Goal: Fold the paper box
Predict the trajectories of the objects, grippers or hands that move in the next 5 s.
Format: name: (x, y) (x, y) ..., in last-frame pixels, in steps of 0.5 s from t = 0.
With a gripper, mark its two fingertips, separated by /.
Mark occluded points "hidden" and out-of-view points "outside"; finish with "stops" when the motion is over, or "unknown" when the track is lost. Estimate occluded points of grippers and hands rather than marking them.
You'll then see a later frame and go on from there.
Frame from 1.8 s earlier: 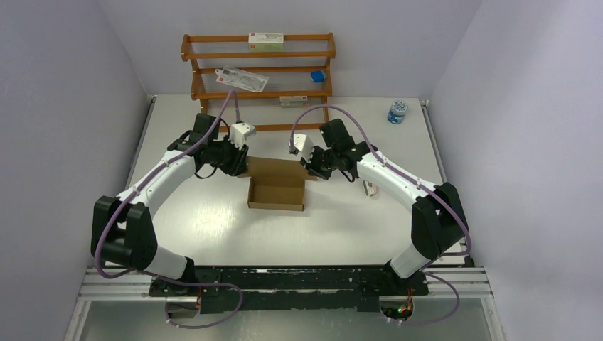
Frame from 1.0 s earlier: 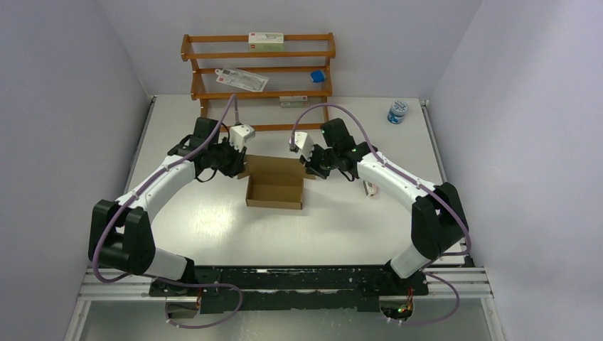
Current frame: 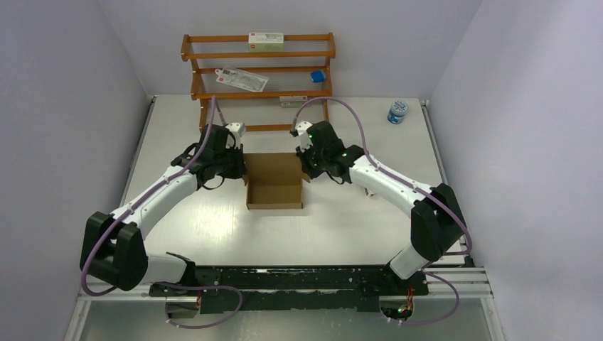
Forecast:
brown cardboard box: (275, 181) (280, 177) (284, 180) (284, 186) (285, 192) (284, 194) (284, 194) (285, 198) stops
robot's left gripper: (247, 172)/(247, 172) (251, 172)/(252, 172) (258, 173)/(260, 173) (257, 180)/(261, 179) (248, 184)/(262, 182) (236, 186)/(255, 184) (238, 178)/(257, 177) (245, 195)/(258, 194) (238, 196)/(257, 196) (246, 189)/(263, 190) (250, 195)/(258, 195)
robot's right gripper: (303, 170)/(303, 170) (304, 162)/(305, 162) (309, 166)/(309, 166) (310, 174)/(311, 174) (306, 173)/(319, 172) (308, 168)/(325, 166) (306, 173)/(322, 171) (307, 194)/(321, 192) (305, 198)/(319, 196) (307, 196)/(321, 195) (303, 203)/(312, 203)

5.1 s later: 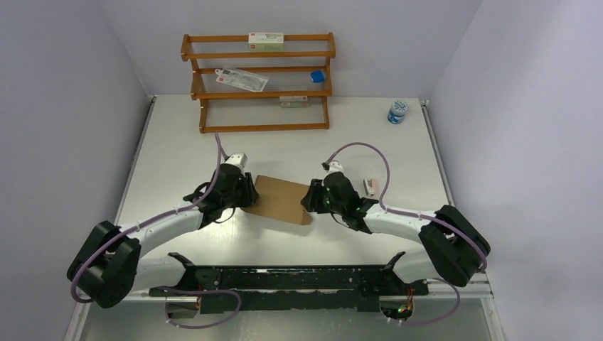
robot's left gripper: (250, 195)/(257, 195) (244, 198)/(254, 197) (246, 196)/(254, 195) (237, 186)/(256, 185) (200, 157)/(228, 156) (184, 161)/(213, 160) (186, 161)/(214, 160) (190, 155)/(218, 156) (208, 157)/(234, 161) (219, 164)/(242, 170) (222, 164)/(244, 172)
robot's right gripper: (303, 201)/(311, 201) (306, 192)/(316, 191) (305, 192)/(316, 188) (287, 203)/(298, 191) (271, 223)/(277, 207) (280, 216)/(282, 205) (272, 203)/(272, 203) (276, 181)/(276, 181) (282, 172)/(282, 172) (279, 177)/(282, 169) (300, 161)/(315, 149)

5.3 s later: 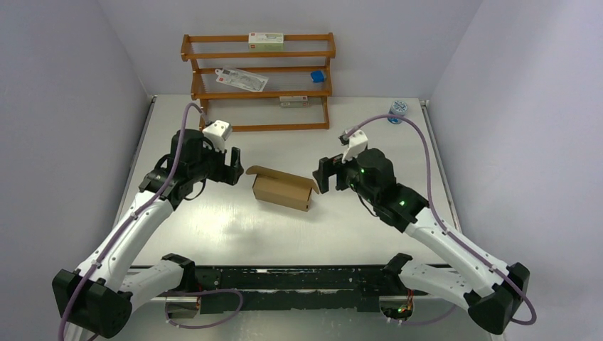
robot's left gripper: (220, 162)/(243, 170) (232, 167)/(249, 176) (243, 164)/(255, 172) (247, 164)/(255, 172) (249, 167)/(255, 173) (252, 171)/(256, 174) (253, 172)/(253, 172) (256, 181)/(256, 181) stops
robot's right gripper: (314, 172)/(341, 161) (316, 181)/(337, 174) (316, 190)/(325, 186) (314, 187)/(320, 184) (315, 186)/(316, 186) (315, 186)/(315, 186) (314, 184)/(314, 184) stops

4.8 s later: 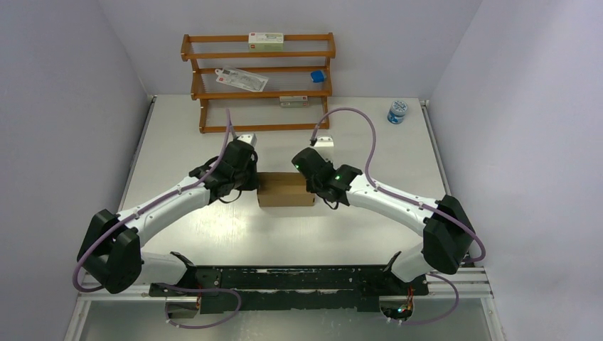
robot's left gripper: (258, 182)/(259, 182) (259, 182)/(259, 182) (259, 182)/(259, 182) (258, 185)/(260, 185) (256, 188)/(257, 188) (253, 188)/(253, 188) (252, 187)/(253, 187) (248, 191)/(262, 191) (240, 186)/(259, 184) (230, 168)/(245, 166) (241, 175)/(254, 173)
robot's right gripper: (315, 181)/(315, 181) (315, 182)/(315, 182) (315, 182)/(315, 182) (314, 185)/(314, 185) (313, 188)/(313, 188) (311, 188)/(311, 188) (310, 188)/(310, 188) (310, 188)/(310, 188) (304, 188)/(317, 188) (308, 182)/(317, 182) (307, 182)/(312, 181)

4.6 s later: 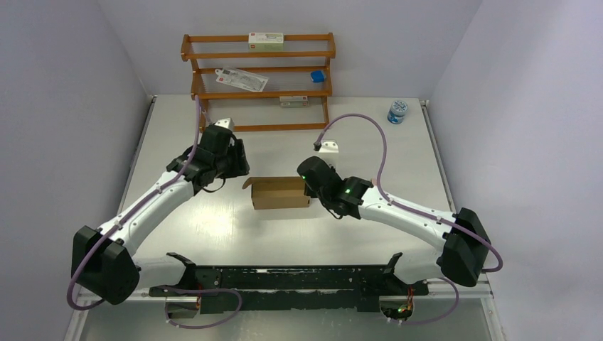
robot's left gripper: (233, 169)/(248, 167) (241, 176)/(255, 174) (247, 181)/(259, 178) (231, 178)/(246, 177) (239, 184)/(249, 187) (240, 185)/(248, 188) (242, 187)/(247, 189) (248, 188)/(249, 188) (254, 190)/(254, 190) stops

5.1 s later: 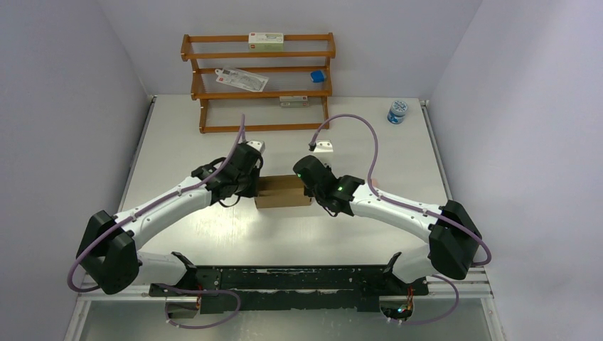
robot's left gripper: (256, 190)/(256, 190) (256, 190)/(256, 190) (257, 191)/(257, 191) (253, 191)/(253, 191) (254, 194)/(254, 194) (250, 194)/(256, 195) (240, 185)/(254, 186) (239, 181)/(252, 185) (240, 182)/(250, 186) (243, 187)/(247, 189) (245, 188)/(245, 188)

